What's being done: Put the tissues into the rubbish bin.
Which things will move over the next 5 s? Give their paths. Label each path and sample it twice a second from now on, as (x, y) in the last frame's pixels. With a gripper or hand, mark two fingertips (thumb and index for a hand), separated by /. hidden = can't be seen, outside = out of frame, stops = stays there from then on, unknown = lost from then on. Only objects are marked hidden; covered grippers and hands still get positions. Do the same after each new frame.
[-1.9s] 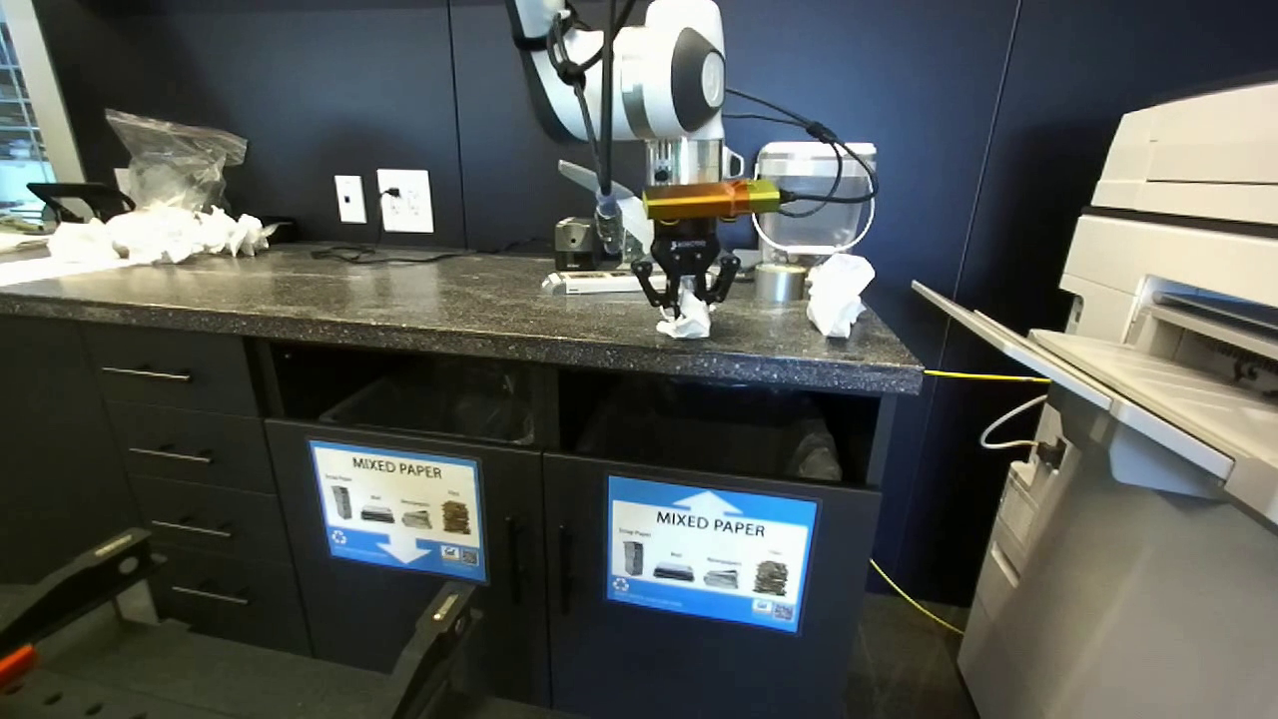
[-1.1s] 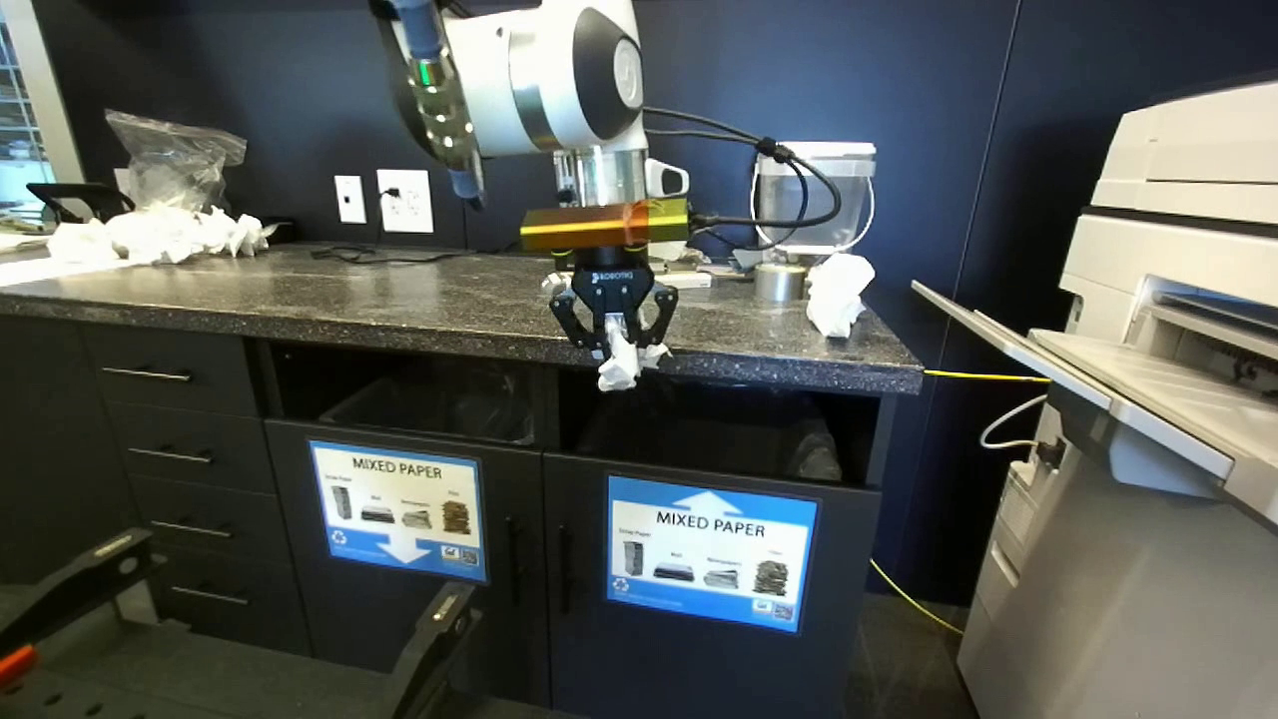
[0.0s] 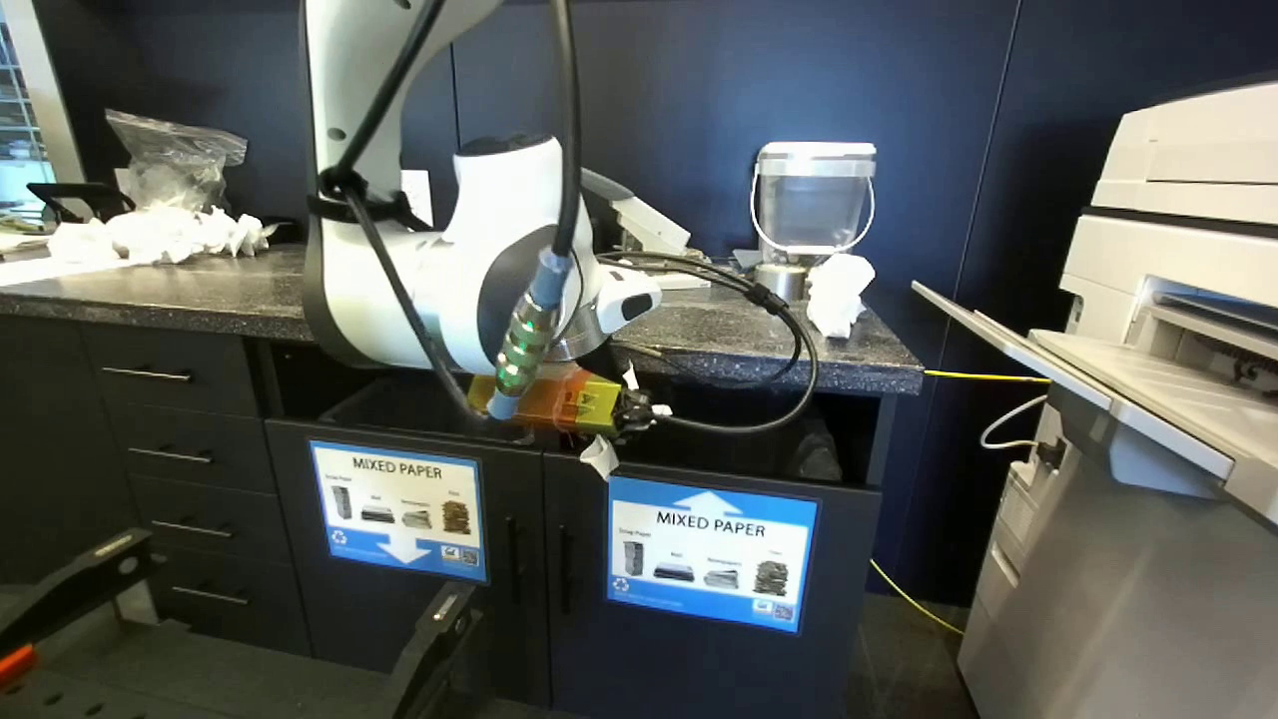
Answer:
small crumpled white tissue: (615, 433) (648, 433) (667, 425) (679, 422) (683, 425) (681, 429) (681, 429) hidden hidden hidden hidden
gripper: (613, 449)/(601, 448) (641, 451)/(630, 450) (657, 447)/(647, 445) (671, 447)/(661, 445) (675, 445)/(665, 442) (671, 445)/(661, 441) (672, 439)/(653, 430) (677, 443)/(630, 425) (675, 445)/(622, 432) (669, 438)/(612, 433) (652, 416)/(589, 418)

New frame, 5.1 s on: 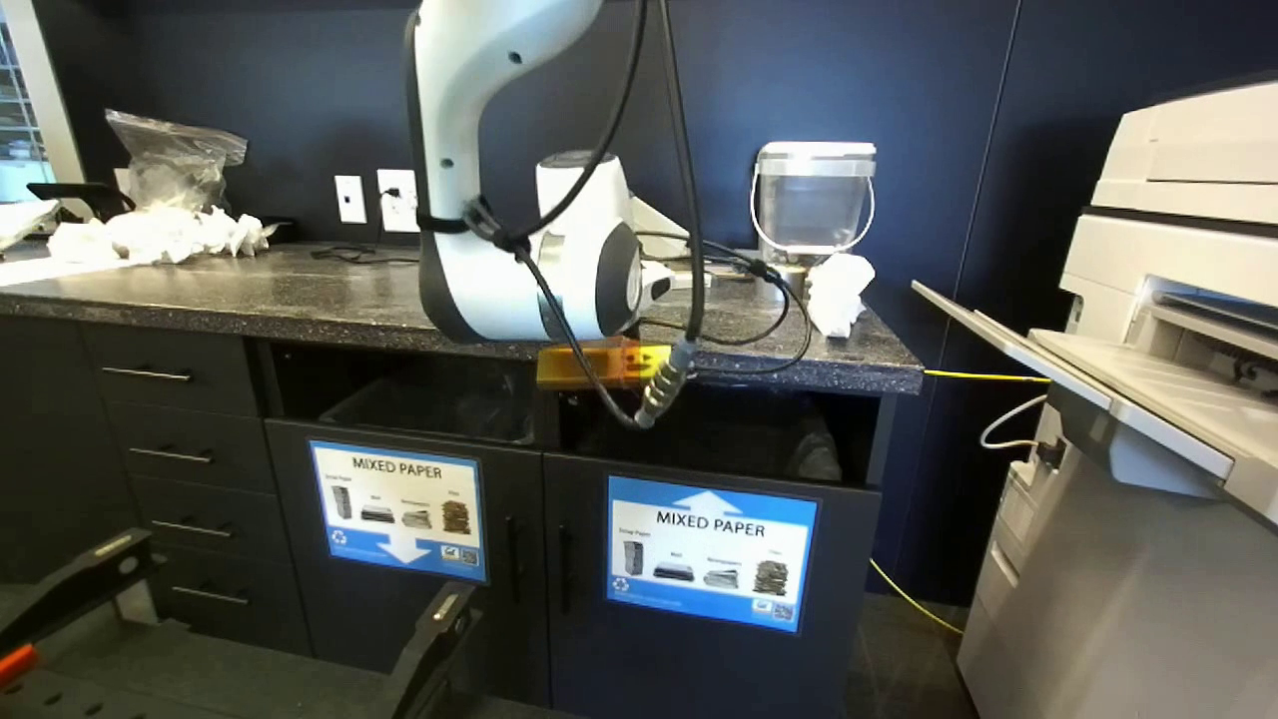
large crumpled white tissue: (839, 294) (839, 294) (839, 294) (839, 294) (847, 294) (856, 295) (854, 295) (850, 298) (844, 301) (833, 302) (809, 303)
gripper: (651, 412)/(587, 414) (681, 338)/(612, 348) (786, 235)/(717, 258) (849, 234)/(781, 261) (852, 270)/(788, 289) (875, 271)/(812, 289) (870, 281)/(809, 297) (860, 292)/(800, 307) (851, 300)/(805, 311) (829, 309)/(816, 312) (816, 312)/(807, 315)

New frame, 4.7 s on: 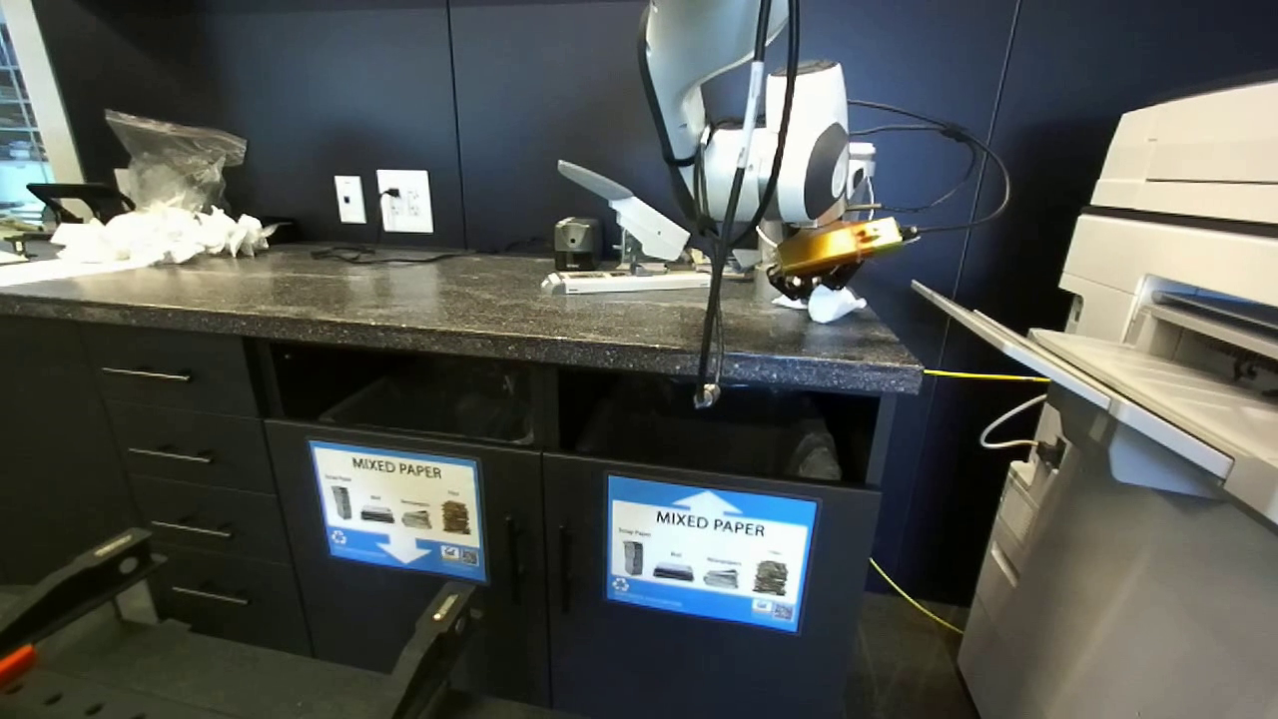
large crumpled white tissue: (827, 302) (794, 304) (761, 307) (726, 312) (683, 351) (646, 428) (637, 468) (652, 464) (674, 451) (684, 444) (688, 440)
human hand: outside outside outside (25, 198)/(45, 186) outside outside outside (92, 218)/(112, 220) (90, 218)/(110, 221) (72, 218)/(93, 219) (47, 219)/(69, 214)
gripper: (822, 311)/(816, 312) (804, 314)/(797, 316) (769, 318)/(762, 319) (722, 328)/(714, 329) (677, 347)/(667, 348) (615, 447)/(603, 447) (619, 461)/(608, 460) (629, 460)/(620, 459) (654, 458)/(645, 456) (669, 451)/(660, 449) (677, 444)/(669, 442)

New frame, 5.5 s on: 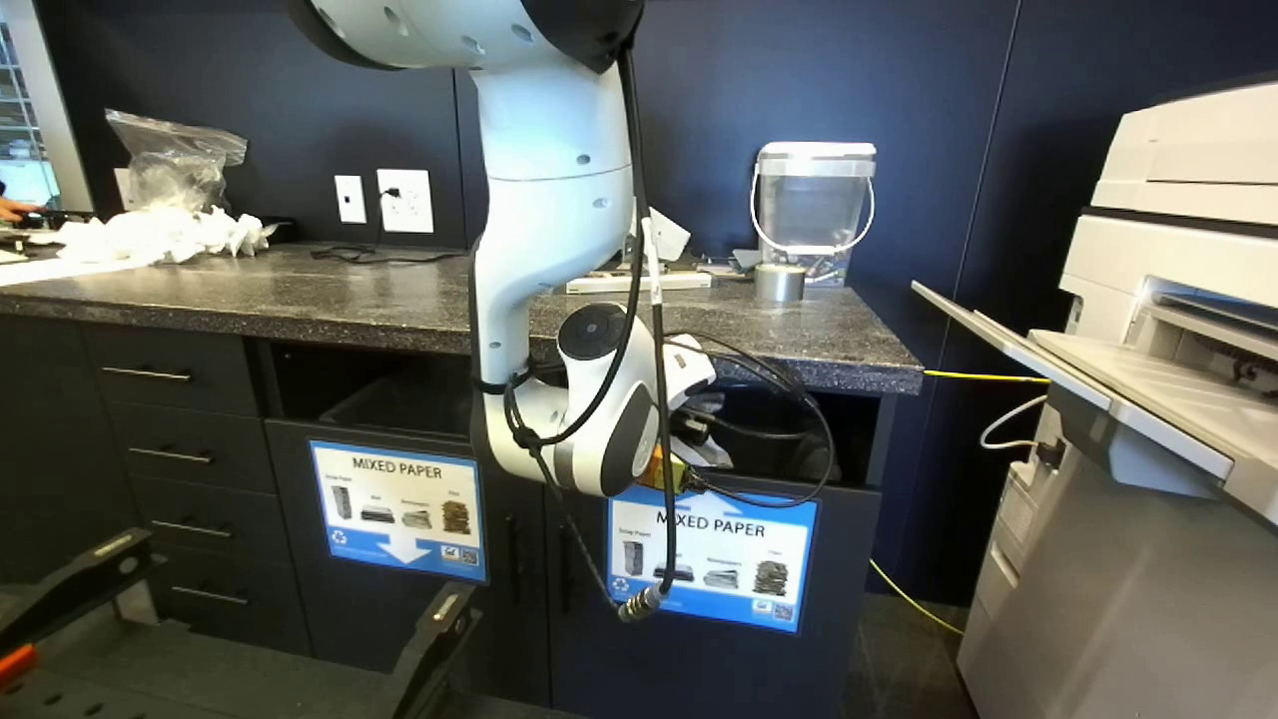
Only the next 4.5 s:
human hand: (20, 220)/(44, 210) (43, 195)/(69, 194) outside outside outside outside outside outside outside outside
gripper: (687, 440)/(663, 434) (700, 441)/(648, 428) (705, 438)/(649, 434) (692, 433)/(635, 445) (671, 425)/(611, 437) (654, 378)/(587, 389) (640, 267)/(562, 277) (592, 145)/(493, 157) outside outside

